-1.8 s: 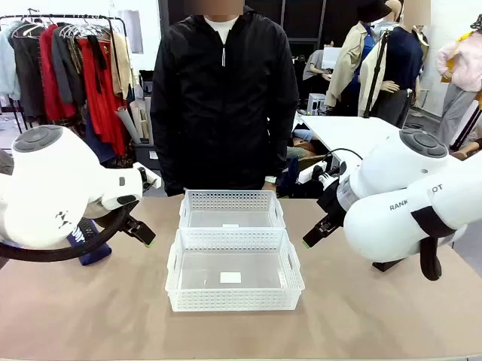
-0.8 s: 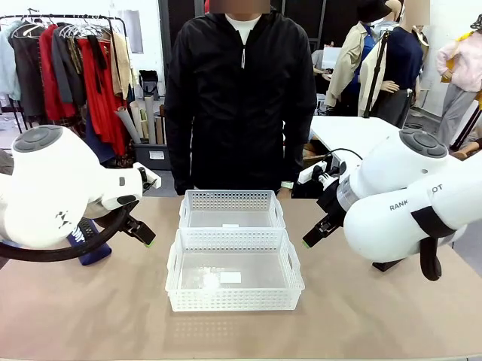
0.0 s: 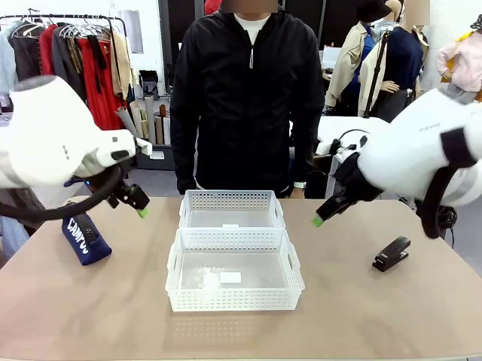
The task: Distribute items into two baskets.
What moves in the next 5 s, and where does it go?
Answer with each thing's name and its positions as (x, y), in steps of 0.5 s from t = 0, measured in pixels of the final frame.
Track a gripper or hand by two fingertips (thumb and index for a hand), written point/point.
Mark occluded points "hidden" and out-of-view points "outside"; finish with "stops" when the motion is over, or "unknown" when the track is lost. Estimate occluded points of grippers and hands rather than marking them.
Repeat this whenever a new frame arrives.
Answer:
hand on the right: (290, 207)/(293, 215) (276, 205)/(279, 214) (281, 206)/(284, 215) (286, 207)/(289, 216) (289, 207)/(292, 215) (290, 205)/(293, 214) (288, 205)/(291, 213) (281, 205)/(284, 213) (276, 205)/(279, 213) (279, 204)/(283, 212) (281, 204)/(284, 213)
robot's left gripper: (145, 218)/(119, 208) (114, 186)/(87, 187) (64, 171)/(38, 180) (44, 158)/(22, 166) (46, 156)/(28, 164) (45, 157)/(27, 165) (45, 157)/(27, 165) (45, 157)/(27, 165) (66, 157)/(45, 166) (76, 170)/(49, 181) (84, 186)/(49, 198)
robot's right gripper: (335, 214)/(313, 225) (375, 208)/(356, 210) (409, 199)/(394, 195) (449, 189)/(436, 184) (459, 190)/(447, 184) stops

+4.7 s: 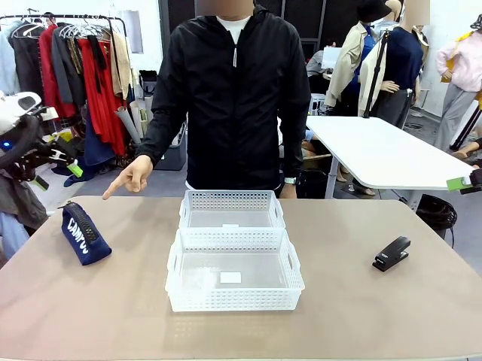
navy blue pencil case: (86, 234) (86, 234) (86, 234) (86, 234) (86, 234) (86, 234) (86, 234) (87, 234) (87, 234) (87, 225) (89, 204)
hand on the left: (136, 190)/(104, 198) (139, 189)/(107, 196) (142, 187)/(110, 195) (143, 187)/(111, 194) (144, 188)/(111, 195) (142, 187)/(111, 195) (141, 186)/(110, 193) (193, 178)/(186, 181) outside outside outside
robot's left gripper: (80, 176)/(49, 188) (84, 194)/(47, 205) (94, 209)/(59, 221) (98, 220)/(64, 234) (98, 227)/(65, 240) (97, 228)/(67, 240) (92, 232)/(79, 238) (88, 234)/(86, 235) (88, 234)/(86, 235) (86, 225)/(83, 226) (96, 205)/(93, 205)

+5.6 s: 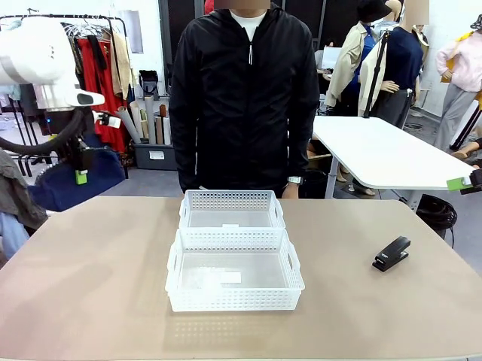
navy blue pencil case: (78, 179) (69, 163) (68, 161) (69, 162) (69, 162) (69, 162) (69, 162) (76, 163) (92, 165) (108, 167) (122, 171)
hand on the left: outside outside outside (229, 180)/(220, 189) (251, 168)/(238, 181) (253, 177)/(235, 193) (255, 177)/(237, 193) (256, 177)/(238, 193) (254, 178)/(237, 194) (251, 180)/(235, 195) (249, 180)/(233, 196)
hand on the right: (282, 202)/(286, 211) (283, 203)/(287, 211) (284, 204)/(288, 212) (285, 203)/(288, 211) (286, 202)/(290, 210) (290, 201)/(293, 210) (298, 201)/(301, 210) (301, 201)/(304, 210) (295, 202)/(298, 211) (290, 203)/(293, 212) (289, 203)/(292, 212)
robot's left gripper: (83, 185)/(82, 185) (75, 167)/(74, 166) (73, 166)/(72, 166) (73, 166)/(72, 166) (73, 166)/(72, 166) (73, 166)/(72, 166) (73, 166)/(72, 166) (79, 170)/(79, 169) (95, 172)/(94, 171) (112, 172)/(111, 171) (127, 176)/(127, 175)

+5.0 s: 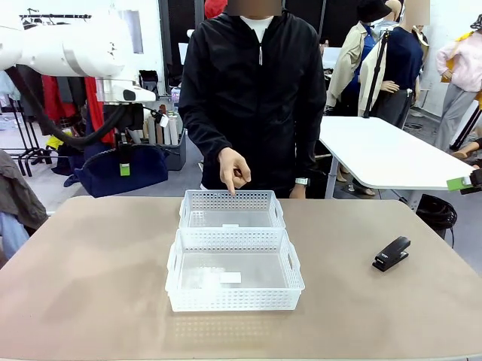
navy blue pencil case: (122, 171) (136, 171) (134, 172) (128, 173) (93, 180) stops
hand on the left: (249, 180)/(233, 196) (249, 180)/(233, 196) (245, 140)/(225, 134) (240, 90)/(215, 57) (238, 79)/(212, 43) (242, 79)/(218, 44) (240, 80)/(216, 46) (241, 112)/(222, 93) (251, 176)/(236, 190) (256, 197)/(237, 227) (258, 193)/(239, 220)
hand on the right: (289, 203)/(292, 212) (289, 203)/(292, 212) (290, 204)/(293, 212) (291, 204)/(294, 213) (294, 205)/(297, 213) (299, 205)/(303, 213) (299, 205)/(302, 214) (295, 206)/(298, 215) (292, 207)/(295, 215) (295, 206)/(298, 215) (301, 206)/(304, 214)
robot's left gripper: (127, 176)/(127, 175) (140, 177)/(139, 176) (152, 182)/(151, 181) (147, 181)/(146, 181) (98, 185)/(98, 184) stops

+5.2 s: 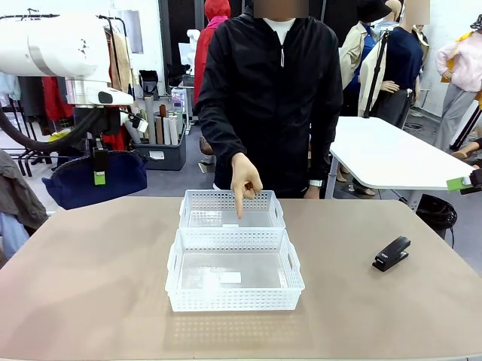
navy blue pencil case: (96, 180) (94, 196) (91, 212) (92, 225) (105, 234) (138, 240) (170, 242) (194, 235) (214, 240) (224, 253) (231, 263)
hand on the left: (258, 191)/(240, 217) (253, 191)/(236, 218) (248, 192)/(233, 218) (244, 192)/(230, 219) (244, 191)/(228, 218) (245, 191)/(230, 218) (246, 192)/(231, 218) (246, 192)/(231, 218) (245, 193)/(230, 218) (241, 190)/(227, 214) outside
hand on the right: (304, 205)/(307, 214) (296, 205)/(299, 213) (289, 205)/(292, 213) (284, 205)/(287, 213) stops
robot's left gripper: (101, 185)/(100, 184) (100, 195)/(99, 194) (95, 215)/(95, 214) (95, 232)/(96, 230) (105, 238)/(105, 236) (141, 249)/(141, 247) (170, 248)/(170, 246) (194, 240)/(194, 238) (216, 242)/(216, 240) (223, 256)/(223, 254) (231, 268)/(231, 266)

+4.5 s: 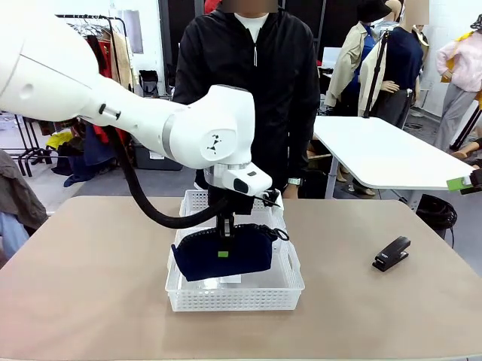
navy blue pencil case: (224, 253) (231, 263) (233, 268) (231, 272) stops
hand on the left: (241, 190)/(227, 214) outside (190, 188)/(183, 196) outside outside (188, 198)/(182, 205) outside outside outside outside outside
robot's left gripper: (223, 256)/(223, 254) (231, 268)/(231, 266) (233, 273)/(233, 271) (233, 276)/(233, 270) (234, 267)/(232, 248) (234, 262)/(231, 239) (235, 263)/(232, 240) (235, 263)/(232, 240) (236, 259)/(232, 236) (223, 211)/(215, 195) (182, 199)/(171, 191)

